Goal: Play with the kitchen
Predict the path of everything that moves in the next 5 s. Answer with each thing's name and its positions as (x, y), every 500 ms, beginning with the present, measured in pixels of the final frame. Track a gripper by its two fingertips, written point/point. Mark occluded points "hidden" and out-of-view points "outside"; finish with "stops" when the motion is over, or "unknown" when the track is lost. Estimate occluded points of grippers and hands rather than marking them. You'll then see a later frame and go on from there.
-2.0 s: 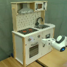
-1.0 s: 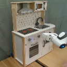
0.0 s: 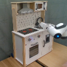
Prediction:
gripper: (43, 23)/(49, 25) (43, 20)/(48, 23) (43, 18)/(47, 22) (43, 17)/(47, 22) (44, 16)/(47, 22) (44, 16)/(46, 22) (44, 16)/(45, 22) (43, 17)/(44, 22) (43, 17)/(43, 22) (44, 18)/(43, 22) (45, 20)/(44, 24)

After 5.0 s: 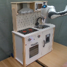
gripper: (45, 20)/(44, 24) (45, 22)/(43, 25) (44, 23)/(43, 26) (43, 23)/(43, 26) (42, 23)/(42, 26) (42, 24)/(42, 27) (41, 25)/(41, 28) (40, 26)/(41, 29) (40, 27)/(41, 30) (40, 28)/(41, 30) (40, 29)/(40, 29)

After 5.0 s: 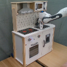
small steel pot: (41, 27) (40, 26) (40, 25) (38, 24) (35, 24) (32, 25) (30, 25) (28, 26) (27, 26) (25, 26) (24, 26)
gripper: (40, 29)/(40, 29) (40, 28)/(40, 28) (41, 27)/(41, 27) (40, 25)/(40, 25) (37, 26)/(37, 26) (34, 26)/(34, 26) (32, 27)/(32, 27) (30, 27)/(30, 27) (28, 28)/(28, 28) (27, 28)/(27, 28) (26, 28)/(26, 28)

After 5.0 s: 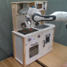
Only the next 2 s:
small steel pot: (24, 26) (24, 28) (24, 29) (25, 30) (25, 30)
gripper: (26, 28)/(26, 28) (25, 29)/(25, 29) (26, 30)/(26, 30) (26, 30)/(27, 31) (25, 28)/(27, 30)

